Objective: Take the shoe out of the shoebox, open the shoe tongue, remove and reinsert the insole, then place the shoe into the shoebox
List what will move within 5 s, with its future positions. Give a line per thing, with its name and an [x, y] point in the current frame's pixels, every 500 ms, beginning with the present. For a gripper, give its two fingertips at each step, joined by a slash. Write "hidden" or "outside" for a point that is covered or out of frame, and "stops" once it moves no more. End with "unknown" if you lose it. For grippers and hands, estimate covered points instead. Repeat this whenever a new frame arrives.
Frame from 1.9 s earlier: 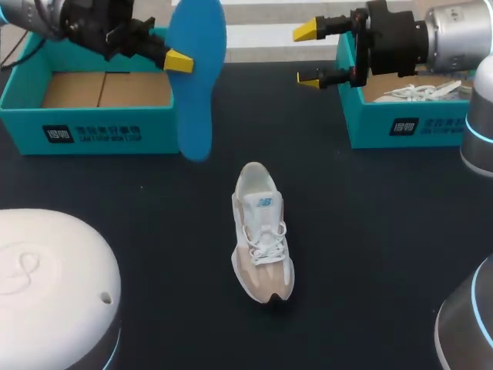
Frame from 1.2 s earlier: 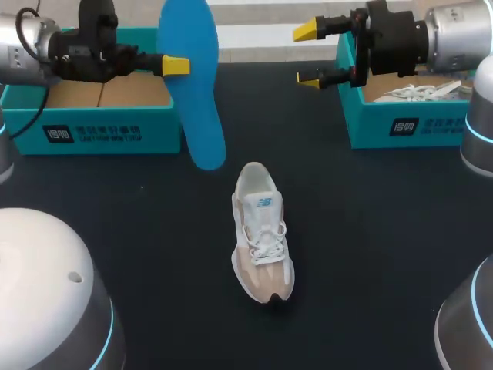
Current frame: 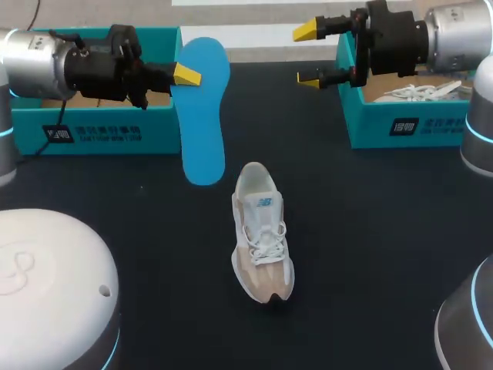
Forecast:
blue and black insole: [200, 109] [203, 99] [214, 92] [220, 89] stops
robot's left gripper: [200, 86]/[199, 84] [200, 75]/[200, 73] [205, 66]/[205, 63] [216, 67]/[216, 65] stops
robot's right gripper: [292, 43]/[297, 79] [291, 45]/[297, 80] [290, 43]/[305, 73] [277, 40]/[307, 63] [249, 48]/[288, 61] [227, 51]/[277, 52] [204, 57]/[257, 51] [194, 56]/[247, 47] [195, 56]/[249, 47] [203, 43]/[257, 46] [229, 40]/[277, 54]

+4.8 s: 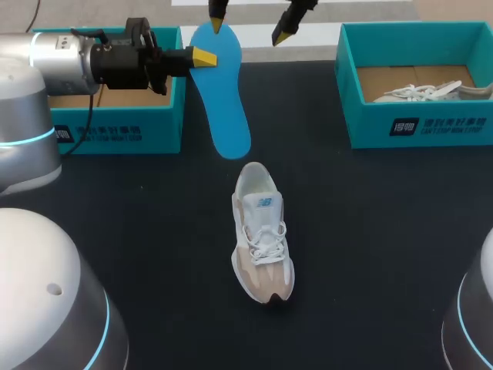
blue and black insole: [220, 89] [220, 89] [220, 89] [220, 89] [221, 90] [217, 83] [209, 67] [207, 55] [209, 44] stops
robot's left gripper: [216, 67]/[216, 65] [216, 67]/[216, 65] [216, 67]/[216, 65] [216, 67]/[216, 65] [216, 67]/[216, 65] [217, 70]/[217, 68] [208, 51]/[208, 51] [205, 46]/[205, 46] [207, 38]/[206, 40] [212, 42]/[212, 44] [211, 48]/[211, 51]
robot's right gripper: [218, 35]/[270, 46] [242, 42]/[285, 63] [252, 41]/[283, 71] [272, 45]/[289, 80] [283, 51]/[287, 87] stops

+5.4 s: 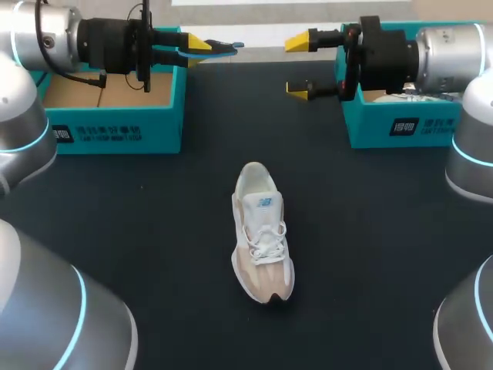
blue and black insole: [211, 49] [214, 49] [216, 54] [229, 56] [244, 61] [246, 63] [249, 62] [253, 60] [256, 59] stops
robot's left gripper: [211, 54]/[210, 58] [212, 54]/[212, 57] [212, 60]/[212, 63] [227, 69]/[227, 71] [244, 70]/[244, 73] [246, 73]/[246, 75] [244, 73]/[244, 83] [208, 76]/[215, 122] [201, 79]/[206, 129] [202, 79]/[207, 128] [193, 90]/[199, 140]
robot's right gripper: [284, 53]/[286, 89] [284, 53]/[286, 89] [284, 52]/[286, 89] [267, 67]/[270, 102] [249, 77]/[251, 98] [242, 86]/[243, 91] [247, 89]/[247, 91] [254, 84]/[254, 85] [254, 89]/[254, 89] [255, 89]/[255, 90] [258, 86]/[258, 86]

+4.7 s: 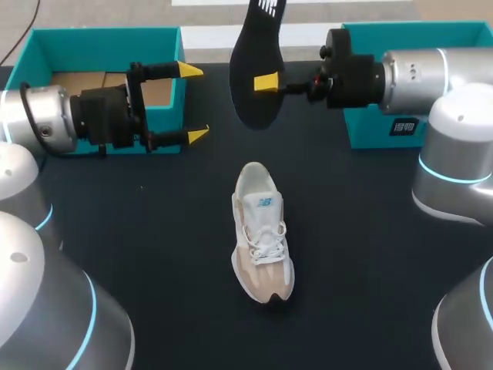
blue and black insole: [258, 59] [259, 55] [265, 63] [271, 70] [272, 81] [271, 94] [262, 109] [253, 122] [251, 126] [253, 131] [253, 143]
robot's left gripper: [201, 79]/[207, 128] [188, 100]/[193, 149] [192, 139]/[191, 184] [204, 160]/[200, 201] [213, 175]/[209, 215] [219, 175]/[215, 214] [227, 174]/[220, 211] [232, 174]/[223, 211] stops
robot's right gripper: [254, 89]/[254, 89] [257, 91]/[256, 91] [255, 89]/[255, 89] [266, 106]/[266, 106] [269, 135]/[269, 135] [269, 137]/[269, 136] [267, 149]/[267, 149] [253, 162]/[253, 161] [250, 166]/[250, 166] [251, 171]/[251, 170] [252, 181]/[252, 181]

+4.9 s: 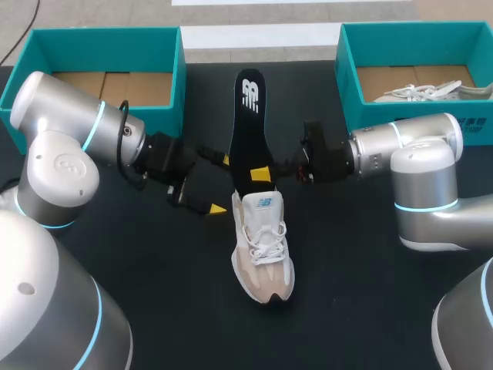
blue and black insole: [253, 141] [254, 150] [255, 159] [256, 166] [254, 166] [254, 166] [252, 168] [255, 175] [258, 188] [257, 193] [257, 202]
robot's right gripper: [251, 179]/[251, 178] [257, 194]/[256, 193] [259, 209]/[259, 208] [253, 205]/[253, 200] [252, 200]/[252, 194] [252, 195]/[252, 188] [247, 187]/[247, 180] [254, 186]/[254, 185] [256, 208]/[256, 207] [250, 198]/[250, 193] [249, 201]/[248, 200]

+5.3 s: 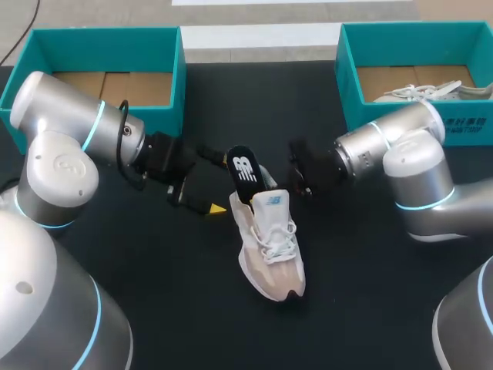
blue and black insole: [259, 208] [259, 203] [259, 205] [263, 215] [265, 220] [265, 220] [266, 224] [268, 229] [269, 232] [269, 236] [270, 238]
robot's right gripper: [252, 209]/[251, 208] [251, 203]/[251, 198] [246, 197]/[246, 196] [254, 217]/[254, 217] [251, 212]/[252, 207] [250, 204]/[250, 203] [256, 220]/[256, 220] [252, 213]/[255, 208] [254, 201]/[254, 200] [261, 219]/[262, 218] [256, 213]/[259, 208]

